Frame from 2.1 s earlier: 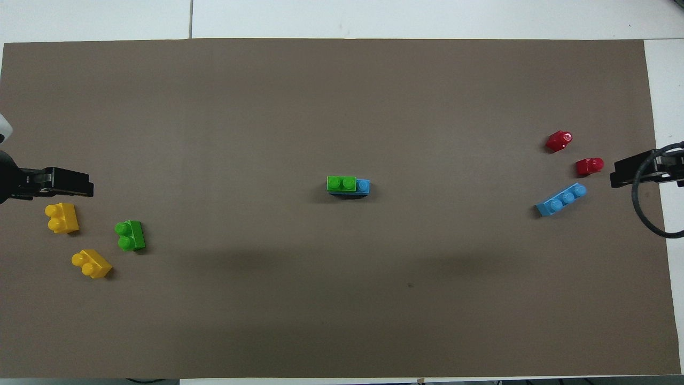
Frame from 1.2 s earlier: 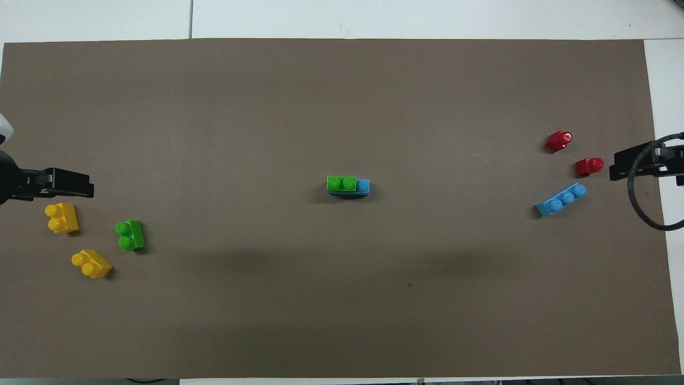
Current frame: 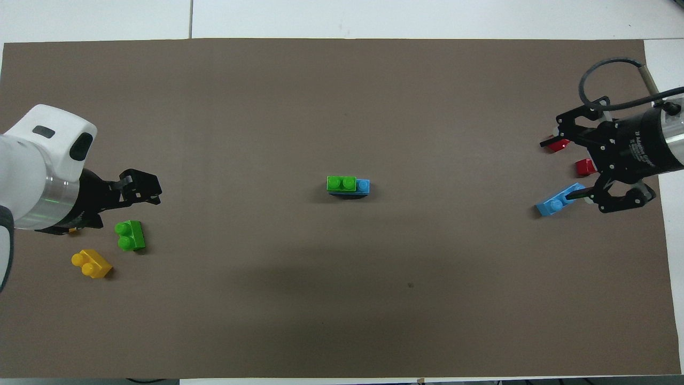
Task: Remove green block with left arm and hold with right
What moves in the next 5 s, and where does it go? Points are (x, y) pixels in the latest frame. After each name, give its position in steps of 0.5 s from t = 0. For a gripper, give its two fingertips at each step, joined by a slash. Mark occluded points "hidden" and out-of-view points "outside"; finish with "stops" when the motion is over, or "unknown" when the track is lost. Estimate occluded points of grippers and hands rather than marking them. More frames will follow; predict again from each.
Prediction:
robot's left gripper: (154, 198)/(101, 220) (195, 195)/(155, 235) (226, 188)/(212, 240) (265, 197)/(259, 249) (292, 187)/(292, 235) (310, 177)/(314, 222) (322, 172)/(326, 214) (326, 166)/(332, 206) (329, 165)/(336, 204) stops
robot's right gripper: (567, 193)/(544, 144) (494, 187)/(480, 139) (457, 185)/(447, 142) (433, 188)/(426, 148) (406, 190)/(402, 152) (391, 192)/(390, 155) (375, 195)/(374, 157) (364, 197)/(364, 159) (362, 197)/(362, 160) (363, 194)/(364, 161) (361, 191)/(362, 164)

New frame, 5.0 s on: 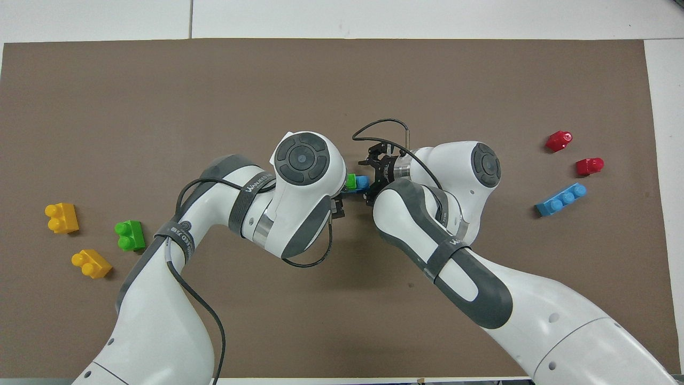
green block: (342, 182) (342, 178) (343, 175) (343, 174) (335, 170) (307, 166) (272, 164) (221, 164) (173, 165) (153, 167) (137, 170)
long blue block: (348, 185) (349, 182) (349, 178) (349, 178) (345, 179) (354, 165) (371, 145) (441, 144) (507, 144) (522, 151) (528, 157)
robot's left gripper: (329, 164)/(337, 202) (328, 164)/(337, 201) (328, 163)/(337, 198) (332, 169)/(334, 183) (328, 165)/(331, 180) (304, 165)/(306, 181) (263, 154)/(263, 171) (213, 151)/(209, 167) (169, 154)/(162, 168) (147, 156)/(139, 169) (134, 157)/(125, 169)
robot's right gripper: (361, 191)/(362, 164) (356, 187)/(357, 172) (357, 183)/(357, 170) (355, 184)/(356, 170) (353, 184)/(353, 170) (351, 181)/(351, 168) (379, 151)/(379, 136) (452, 139)/(451, 124) (513, 151)/(510, 136) (529, 161)/(525, 147) (534, 163)/(530, 149)

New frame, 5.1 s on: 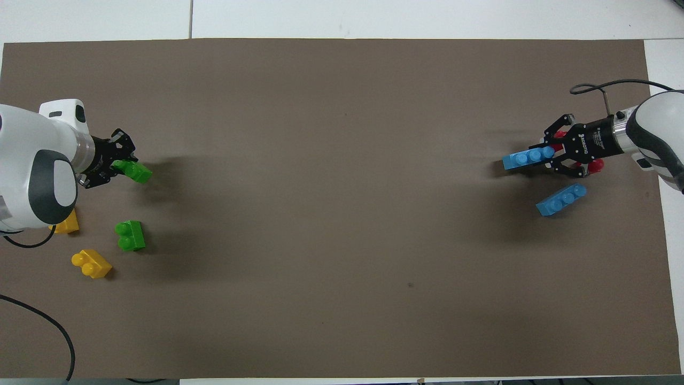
robot's left gripper: (132, 158)/(123, 169) (131, 156)/(122, 167) (125, 152)/(116, 163) (126, 150)/(116, 159) (138, 149)/(121, 162) (135, 133)/(106, 157) (124, 125)/(89, 148) (116, 122)/(71, 138) (102, 135)/(50, 142) (87, 151)/(31, 156) (83, 163)/(26, 168)
robot's right gripper: (535, 162)/(531, 149) (533, 162)/(530, 149) (531, 163)/(527, 150) (531, 163)/(528, 148) (542, 163)/(534, 126) (554, 154)/(543, 114) (576, 150)/(548, 113) (611, 163)/(563, 139) (649, 175)/(590, 169) (658, 180)/(598, 176) (665, 180)/(604, 177)

